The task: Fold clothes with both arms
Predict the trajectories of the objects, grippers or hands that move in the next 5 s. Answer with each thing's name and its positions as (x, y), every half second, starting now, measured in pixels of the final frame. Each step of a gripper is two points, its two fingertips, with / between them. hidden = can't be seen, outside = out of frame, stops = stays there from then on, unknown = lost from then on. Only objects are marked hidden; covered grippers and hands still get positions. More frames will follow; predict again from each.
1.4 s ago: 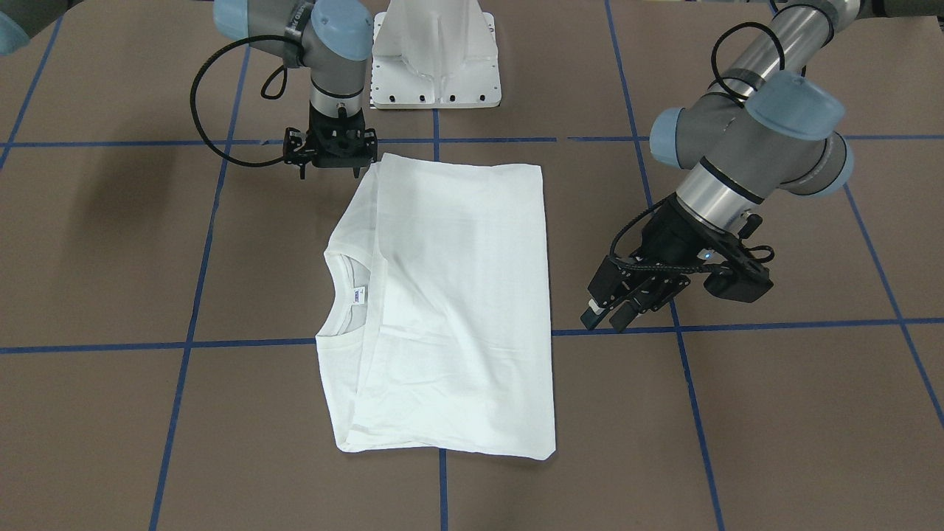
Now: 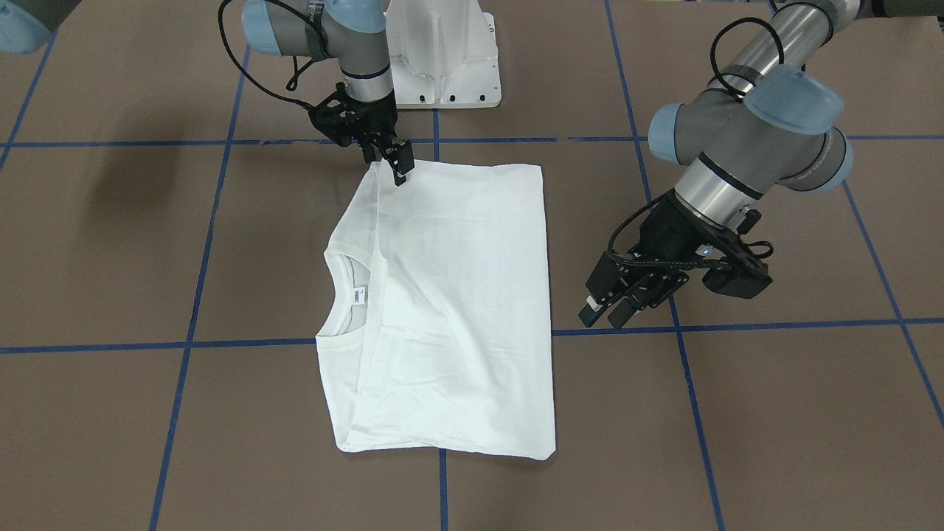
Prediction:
white t-shirt: (445, 311) (445, 311) (445, 310) (445, 309) (443, 307) (442, 304) (440, 304) (440, 303) (441, 269) (443, 236) (447, 212)
robot's left gripper: (612, 326)/(584, 324) (614, 326)/(587, 324) (612, 322)/(585, 320) (540, 258)/(515, 259) (539, 189)/(517, 192) (538, 176)/(519, 179) (527, 170)/(519, 172) (517, 165)/(516, 165) (506, 126)/(505, 126) (497, 49)/(495, 48) (503, 79)/(502, 79)
robot's right gripper: (399, 184)/(371, 164) (391, 180)/(382, 173) (388, 172)/(386, 171) (377, 164)/(375, 162) (376, 163)/(374, 162) (376, 164)/(374, 162) (377, 163)/(375, 161) (377, 162)/(375, 160) (371, 146)/(369, 144) (362, 95)/(359, 93) (370, 133)/(367, 132)

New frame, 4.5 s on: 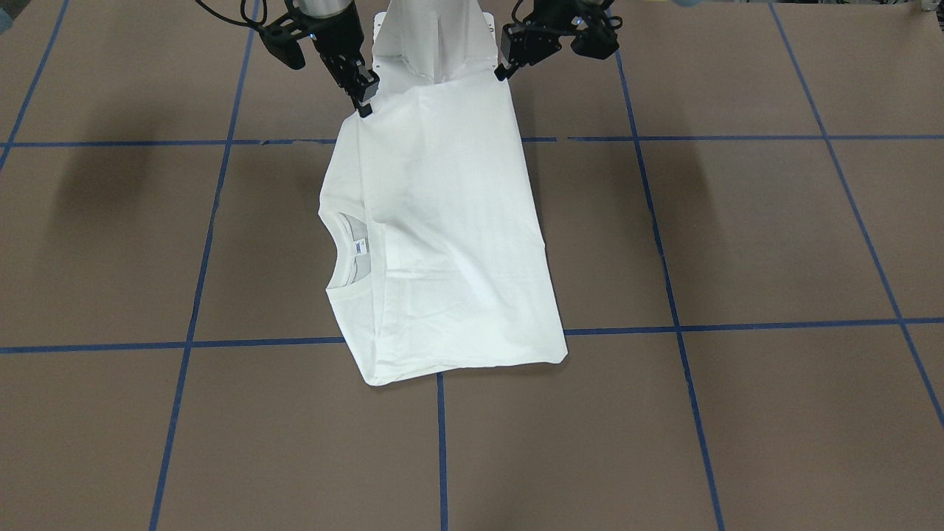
white t-shirt: (443, 237) (446, 214) (450, 228) (453, 247) stops
robot's left gripper: (497, 51)/(496, 51) (502, 74)/(501, 74) (537, 169)/(535, 169) (589, 296)/(574, 297) (656, 337)/(625, 337) (767, 343)/(732, 338) outside/(921, 328) outside outside outside outside
robot's right gripper: (362, 97)/(360, 95) (369, 129)/(367, 127) (388, 222)/(386, 220) (397, 346)/(368, 327) (313, 399)/(263, 372) (111, 419)/(51, 401) outside outside outside outside outside

